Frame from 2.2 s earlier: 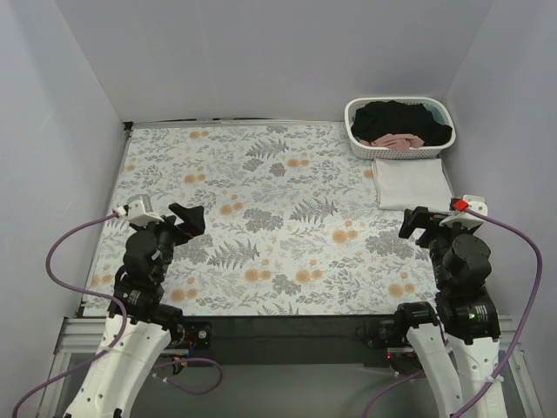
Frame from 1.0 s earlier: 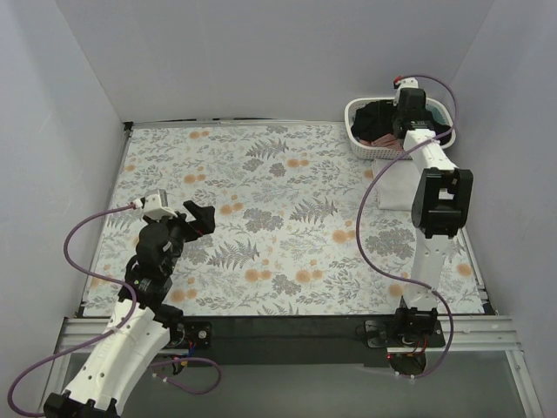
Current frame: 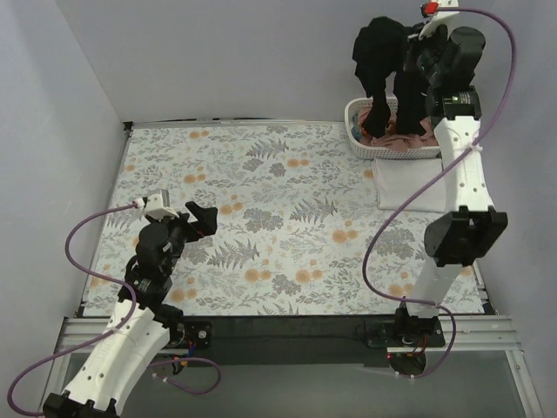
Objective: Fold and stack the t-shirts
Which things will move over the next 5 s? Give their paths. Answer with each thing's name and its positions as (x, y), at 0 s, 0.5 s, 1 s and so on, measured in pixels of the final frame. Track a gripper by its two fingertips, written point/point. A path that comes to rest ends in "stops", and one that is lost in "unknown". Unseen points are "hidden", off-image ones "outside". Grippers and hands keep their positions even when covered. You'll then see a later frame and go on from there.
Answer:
black t-shirt: (392, 71) (263, 208) (239, 247) (239, 247) (241, 245) (236, 172) (231, 179) (228, 217) (228, 217) (233, 220) (242, 231)
robot's left gripper: (188, 213)/(216, 207) (185, 212)/(213, 205) (187, 220)/(213, 207) (190, 265)/(211, 244) (198, 259)/(202, 254) (155, 152)/(157, 150) (169, 197)/(172, 195) (176, 222)/(179, 220) (175, 228)/(178, 226) stops
robot's right gripper: (400, 40)/(400, 40) (286, 131)/(295, 121) (297, 237)/(309, 229) (278, 241)/(292, 233) (276, 233)/(278, 232) (302, 145)/(302, 145) (322, 188)/(333, 181) (300, 227)/(310, 219) (267, 201)/(276, 194) (267, 204)/(267, 204) (317, 237)/(317, 237)

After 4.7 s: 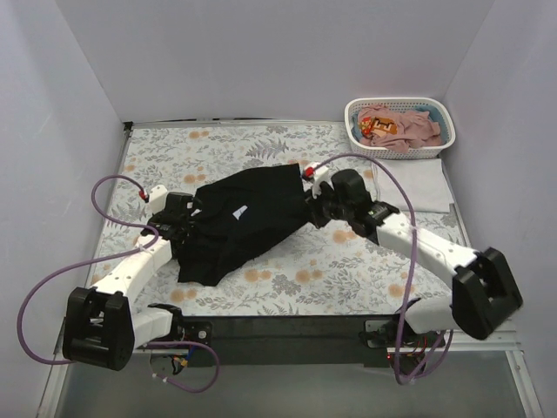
black t-shirt: (237, 222) (246, 239) (246, 239) (246, 239) (244, 220) (240, 212) (240, 212) (240, 212) (247, 212) (252, 211) (258, 205)
robot's left gripper: (174, 230)/(177, 228) (176, 232)/(179, 230) (178, 218)/(195, 208) (220, 225)/(228, 222) (223, 208)/(229, 205) (208, 188)/(223, 179) (191, 231)/(211, 220) (179, 233)/(198, 222) (184, 238)/(196, 230) (189, 253)/(200, 245) (191, 245)/(195, 240)
robot's right gripper: (299, 214)/(299, 214) (333, 265)/(341, 261) (308, 236)/(316, 232) (308, 256)/(315, 253) (312, 208)/(320, 207) (291, 222)/(303, 220) (261, 257)/(275, 254) (263, 254)/(263, 254) (300, 235)/(300, 235) (303, 232)/(303, 232) (323, 219)/(323, 219)

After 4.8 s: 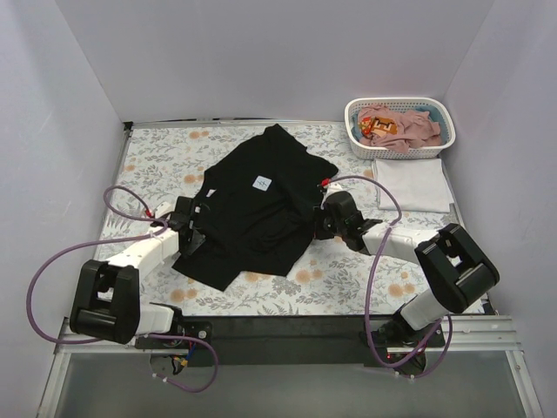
black t-shirt: (255, 209) (264, 200) (265, 199) (265, 199) (265, 199) (265, 199) (266, 201) (271, 203) (275, 207) (274, 209) (260, 206)
robot's left gripper: (191, 250)/(197, 245) (193, 240)/(197, 236) (194, 240)/(197, 236) (194, 241)/(198, 237) (194, 242)/(198, 237) (194, 242)/(198, 237) (193, 243)/(197, 238) (187, 248)/(191, 243) (200, 219)/(212, 209) (232, 224)/(238, 220) (208, 207)/(212, 202)
robot's right gripper: (309, 228)/(309, 228) (340, 217)/(342, 216) (283, 218)/(293, 212) (266, 237)/(272, 231) (267, 236)/(270, 232) (274, 229)/(274, 229) (315, 217)/(315, 217) (377, 239)/(377, 239) (390, 250)/(390, 250) (386, 251)/(386, 251) (376, 255)/(376, 255)

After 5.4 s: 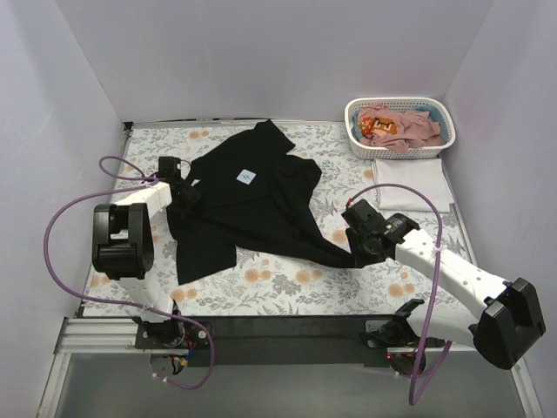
black t-shirt: (249, 206) (245, 208) (243, 208) (242, 210) (240, 215) (238, 218) (246, 208) (254, 199) (254, 199) (256, 200) (259, 201)
robot's left gripper: (192, 213)/(200, 204) (198, 218)/(214, 208) (207, 213)/(222, 206) (196, 215)/(210, 206) (182, 229)/(195, 218) (185, 223)/(202, 211) (192, 219)/(208, 207) (201, 192)/(216, 180) (184, 220)/(203, 206) (183, 267)/(199, 251) (186, 257)/(202, 240)
robot's right gripper: (357, 263)/(366, 261) (299, 205)/(310, 200) (278, 195)/(283, 192) (299, 186)/(299, 186) (349, 169)/(354, 169) (299, 211)/(306, 209) (333, 211)/(341, 211) (340, 185)/(348, 184) (329, 214)/(338, 211) (344, 239)/(353, 238) (344, 241)/(354, 240)

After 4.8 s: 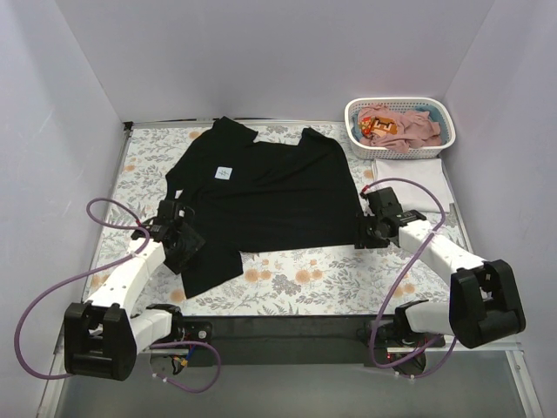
black t-shirt: (259, 201) (259, 201) (259, 201) (262, 208) (268, 219) (266, 227) (265, 245) (266, 256) stops
robot's left gripper: (187, 266)/(203, 249) (169, 233)/(187, 218) (164, 242)/(182, 227) (162, 243)/(180, 227) (169, 241)/(187, 227) (192, 210)/(207, 200) (188, 221)/(202, 211) (176, 234)/(192, 222) (183, 214)/(199, 204) stops
robot's right gripper: (355, 246)/(365, 246) (250, 250)/(254, 245) (209, 284)/(210, 280) (228, 298)/(229, 293) (250, 318)/(251, 313) (312, 221)/(319, 218) (334, 245)/(342, 244) (335, 253)/(342, 252) (315, 175)/(324, 171) (307, 168)/(312, 164) (309, 169)/(311, 168)

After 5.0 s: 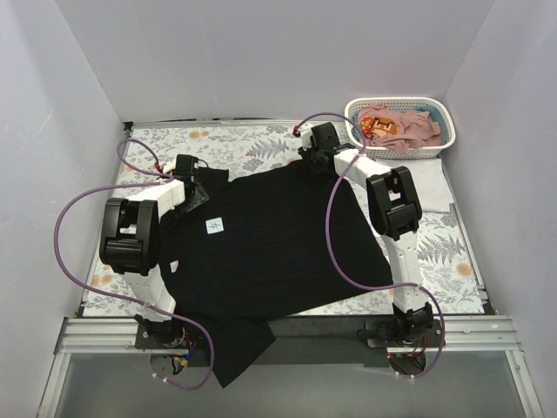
black t-shirt: (266, 256) (266, 256) (266, 256) (266, 256) (267, 254) (267, 252) (268, 250) (265, 245) (257, 227) (252, 215) (252, 215)
robot's left gripper: (183, 213)/(199, 203) (183, 214)/(200, 203) (183, 213)/(200, 204) (184, 213)/(200, 203) (184, 211)/(200, 202) (184, 210)/(200, 200) (184, 208)/(201, 198) (183, 204)/(198, 194) (181, 189)/(197, 180) (188, 167)/(207, 158) (174, 172)/(197, 157)
robot's right gripper: (309, 170)/(311, 168) (314, 167)/(314, 167) (309, 166)/(314, 164) (306, 168)/(310, 165) (311, 165)/(311, 165) (326, 159)/(326, 159) (334, 153)/(341, 149) (321, 173)/(328, 170) (322, 175)/(329, 173) (330, 152)/(337, 151) (322, 179)/(331, 177)

